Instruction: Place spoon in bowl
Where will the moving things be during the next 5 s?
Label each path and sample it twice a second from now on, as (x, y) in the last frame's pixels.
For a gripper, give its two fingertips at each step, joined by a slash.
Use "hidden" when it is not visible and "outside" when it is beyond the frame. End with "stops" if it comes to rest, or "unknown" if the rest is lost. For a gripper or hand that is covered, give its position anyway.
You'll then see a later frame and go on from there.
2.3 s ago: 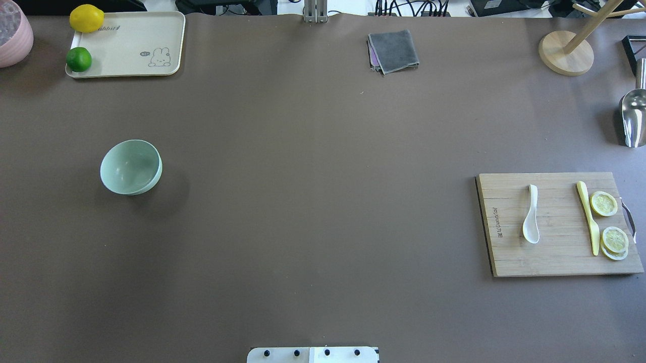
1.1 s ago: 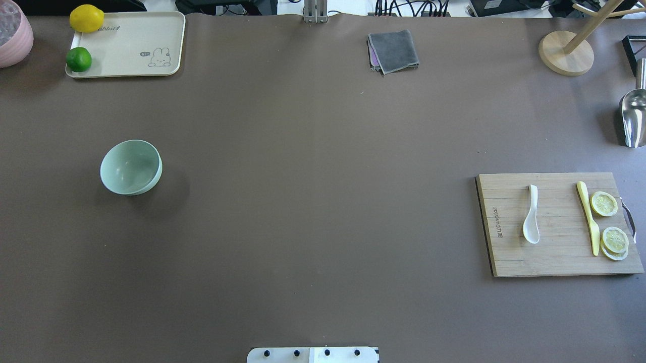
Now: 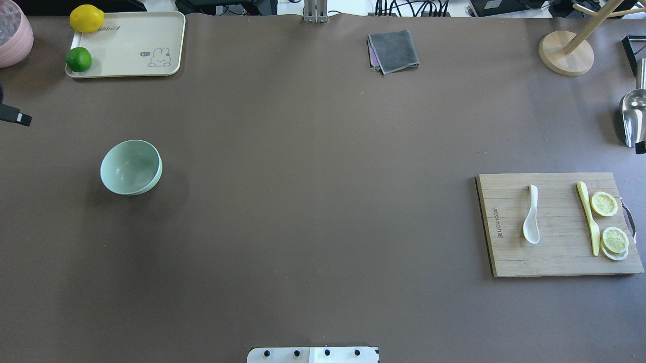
mint green bowl: (131, 167) (131, 167) (131, 167) (155, 157) (209, 152) (282, 174) (307, 188) stops
robot's left gripper: outside/(25, 122) (77, 151)/(106, 153) (103, 164)/(125, 167) (128, 161)/(130, 161) (197, 154)/(198, 154) (270, 184)/(272, 184) (282, 189)/(289, 188) (199, 143)/(236, 140) (11, 97)/(48, 105) outside outside
robot's right gripper: (637, 149)/outside (603, 156)/(645, 160) (601, 157)/(642, 160) (600, 156)/(641, 160) (600, 156)/(641, 160) (600, 157)/(641, 160) (599, 157)/(640, 160) (596, 158)/(637, 162) (571, 172)/(611, 177) (536, 190)/(570, 196) (521, 190)/(549, 197)

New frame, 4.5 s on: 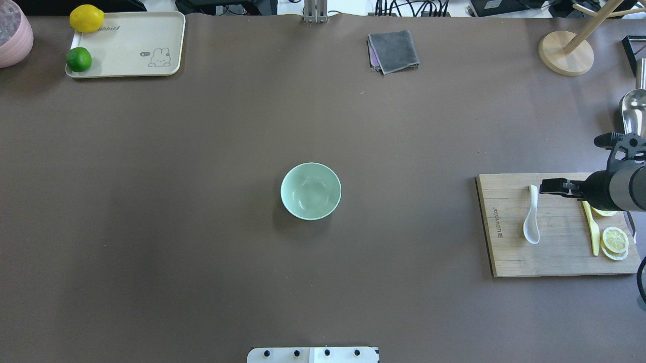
white ceramic spoon: (531, 217) (531, 217) (531, 217) (531, 217) hidden hidden hidden (322, 187) stops
robot's right gripper: (534, 190)/(568, 196) (521, 190)/(548, 197) (523, 196)/(536, 199) (518, 194)/(525, 196) (440, 175)/(447, 179) (346, 169)/(353, 173) (325, 170)/(333, 177) (324, 157)/(357, 177) (442, 134)/(489, 140) (605, 123)/outside outside

